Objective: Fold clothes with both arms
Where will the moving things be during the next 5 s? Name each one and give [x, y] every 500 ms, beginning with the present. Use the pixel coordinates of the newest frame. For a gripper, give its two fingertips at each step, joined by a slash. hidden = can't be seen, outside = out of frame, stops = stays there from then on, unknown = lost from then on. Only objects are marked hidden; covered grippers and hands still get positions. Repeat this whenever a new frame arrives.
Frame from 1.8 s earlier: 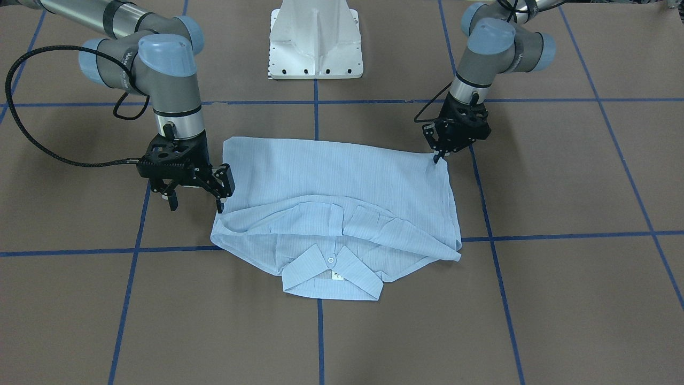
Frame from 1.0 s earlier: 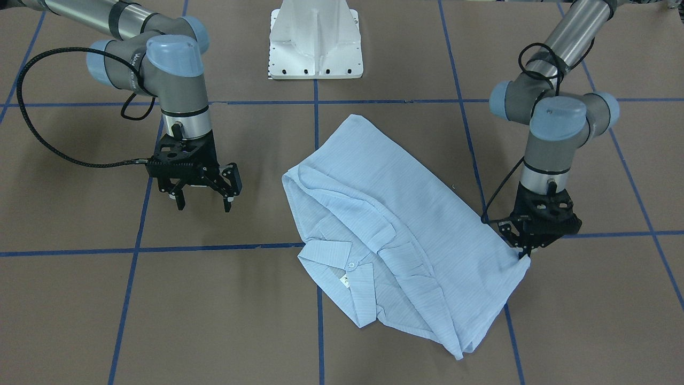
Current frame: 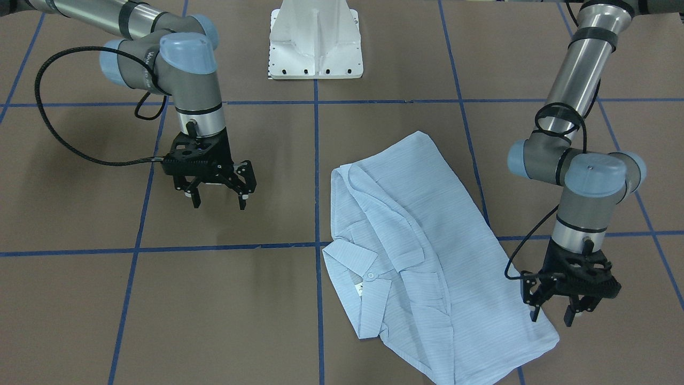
light blue collared shirt: [430, 267] [430, 267] [430, 267] [430, 267] [430, 267] [419, 264] [404, 260] [389, 256] [366, 251] [337, 245] [318, 241]
robot's left gripper: [564, 317]/[529, 310] [559, 292]/[516, 279] [557, 290]/[514, 277] [556, 290]/[513, 277] [554, 289]/[512, 277] [554, 289]/[512, 276] [553, 288]/[511, 276] [554, 284]/[512, 271] stops
robot's right gripper: [253, 209]/[212, 207] [315, 218]/[278, 211] [349, 236]/[317, 228] [351, 250]/[329, 244] [343, 256]/[321, 250] [341, 257]/[320, 252] [335, 251]/[334, 251] [303, 229]/[302, 228] [256, 209]/[255, 209] [224, 203]/[223, 203] [239, 199]/[217, 197]

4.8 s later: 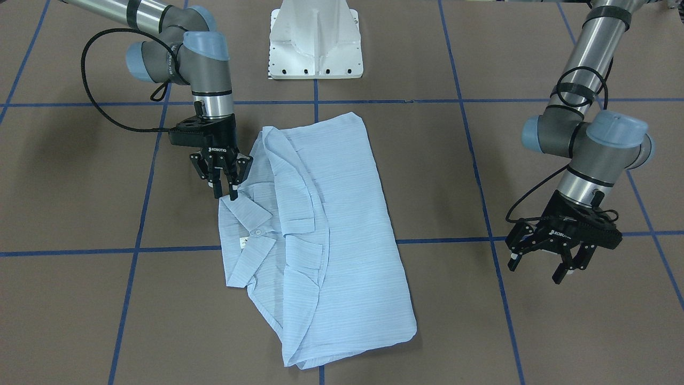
robot's left gripper: [553, 282]/[511, 270] [553, 282]/[511, 270] [552, 281]/[510, 269] [551, 281]/[510, 268] [551, 281]/[510, 268] [551, 281]/[510, 268] [550, 281]/[509, 268] [550, 280]/[509, 268] [550, 280]/[509, 268] [537, 270]/[497, 256] [492, 220]/[454, 204]
robot's right gripper: [232, 200]/[221, 199] [257, 197]/[218, 194] [288, 188]/[246, 184] [321, 199]/[283, 197] [329, 193]/[295, 189] [321, 192]/[288, 187] [308, 195]/[276, 190] [249, 213]/[214, 210] [174, 210]/[131, 209] [204, 202]/[158, 205] [224, 167]/[177, 171]

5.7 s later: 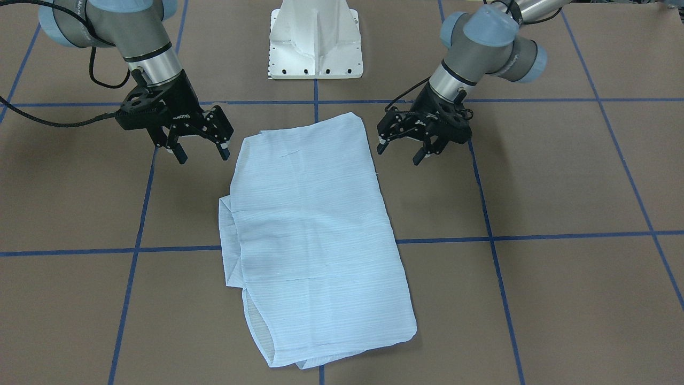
robot's left gripper: [403, 154]/[370, 146] [384, 133]/[352, 128] [377, 129]/[352, 125] [365, 126]/[352, 124] [364, 124]/[351, 122] [364, 124]/[351, 122] [364, 124]/[352, 122] [364, 124]/[351, 122] [361, 126]/[351, 125] [355, 125]/[355, 125] [355, 127]/[355, 127]
robot's right gripper: [224, 161]/[187, 163] [227, 164]/[190, 165] [228, 163]/[191, 164] [229, 163]/[192, 165] [229, 164]/[192, 165] [230, 163]/[194, 165] [231, 163]/[194, 165] [232, 164]/[195, 165] [232, 164]/[196, 165] [233, 163]/[196, 165] [243, 158]/[208, 158]

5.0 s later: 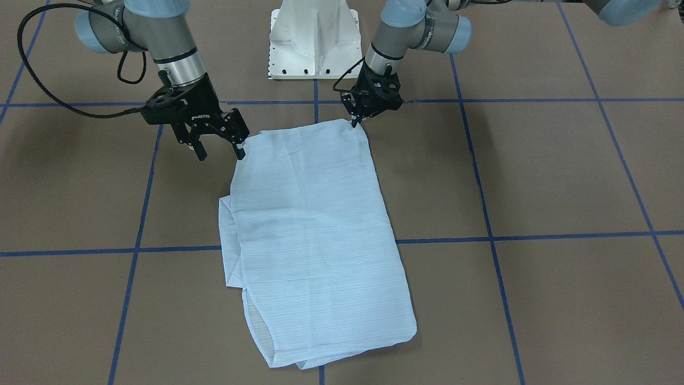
light blue collared shirt: [316, 243] [316, 243] [316, 243] [316, 243] [316, 243] [316, 243] [313, 227] [302, 176] [303, 174] [306, 176] [307, 186]
robot's left gripper: [355, 127]/[355, 127] [355, 126]/[354, 126] [354, 126]/[354, 126] [354, 126]/[354, 126] [354, 125]/[354, 125] [354, 125]/[353, 125] [349, 113]/[349, 113] [351, 65]/[350, 65] [356, 35]/[355, 35] [370, 89]/[370, 88] [369, 172]/[369, 171]
robot's right gripper: [242, 159]/[207, 159] [259, 149]/[229, 143] [272, 136]/[247, 127] [281, 141]/[258, 130] [281, 144]/[264, 134] [274, 143]/[271, 141] [270, 126]/[270, 126] [263, 69]/[263, 69] [270, 49]/[269, 49] [272, 93]/[272, 93] [274, 159]/[274, 159]

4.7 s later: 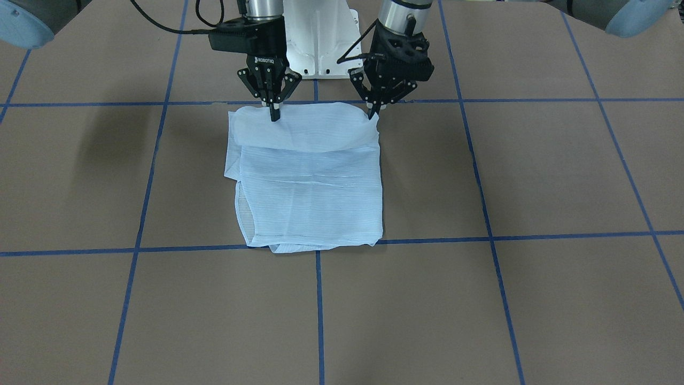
light blue collared shirt: [307, 178] [307, 191] [308, 201] stops
robot's left gripper: [372, 117]/[371, 117] [369, 198]/[369, 198] [371, 236]/[370, 236] [373, 245]/[373, 245] [388, 235]/[363, 233] [389, 222]/[350, 219] [372, 245]/[333, 244] [399, 272]/[359, 273] [416, 274]/[373, 272] [423, 231]/[380, 222] [420, 224]/[376, 215]
robot's right gripper: [275, 119]/[274, 119] [278, 180]/[277, 180] [288, 228]/[287, 228] [286, 235]/[286, 235] [297, 235]/[274, 228] [277, 214]/[236, 210] [271, 211]/[229, 208] [269, 212]/[227, 208] [271, 207]/[230, 204] [267, 178]/[228, 176] [269, 162]/[234, 158]

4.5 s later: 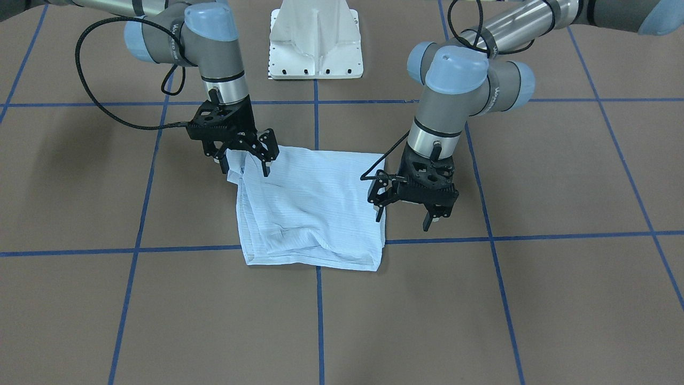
robot's left gripper: [423, 229]/[380, 220] [420, 224]/[376, 215] [418, 222]/[374, 212] [419, 222]/[376, 213] [420, 222]/[376, 212] [419, 222]/[375, 212] [426, 216]/[383, 206] [457, 184]/[414, 171] [534, 160]/[488, 145] [655, 146]/[605, 140] outside
robot's right gripper: [266, 176]/[228, 173] [270, 161]/[235, 157] [273, 157]/[239, 152] [269, 155]/[236, 150] [272, 153]/[239, 148] [270, 151]/[234, 148] [225, 164]/[184, 164] [79, 179]/[26, 186] outside outside outside

